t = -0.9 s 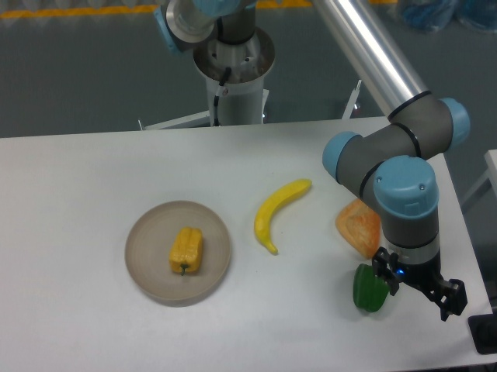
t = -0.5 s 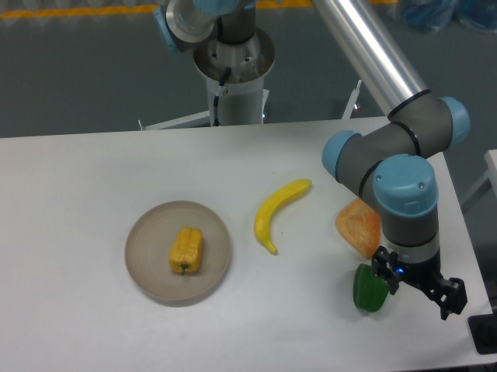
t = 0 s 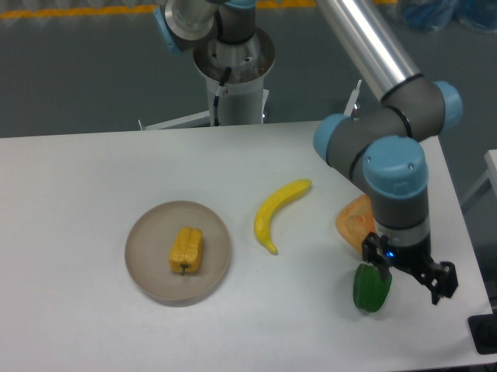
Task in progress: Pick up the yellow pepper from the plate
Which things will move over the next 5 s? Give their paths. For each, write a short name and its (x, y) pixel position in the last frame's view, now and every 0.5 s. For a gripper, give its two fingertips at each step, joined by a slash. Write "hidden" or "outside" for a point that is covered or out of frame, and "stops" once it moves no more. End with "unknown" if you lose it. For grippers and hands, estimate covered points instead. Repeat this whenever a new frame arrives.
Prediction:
yellow bell pepper: (186, 250) (186, 250) (186, 250) (186, 250) (186, 250) (186, 250) (185, 251) (202, 250) (246, 244) (290, 238) (334, 230)
gripper: (438, 301)/(389, 278) (376, 255)/(326, 242) (276, 229)/(231, 219) (229, 231)/(188, 221) (211, 243)/(171, 230) (207, 246)/(168, 235) (203, 251)/(172, 242) (198, 251)/(176, 244) (210, 251)/(187, 244) (292, 241)/(269, 233) (356, 229)/(331, 222)

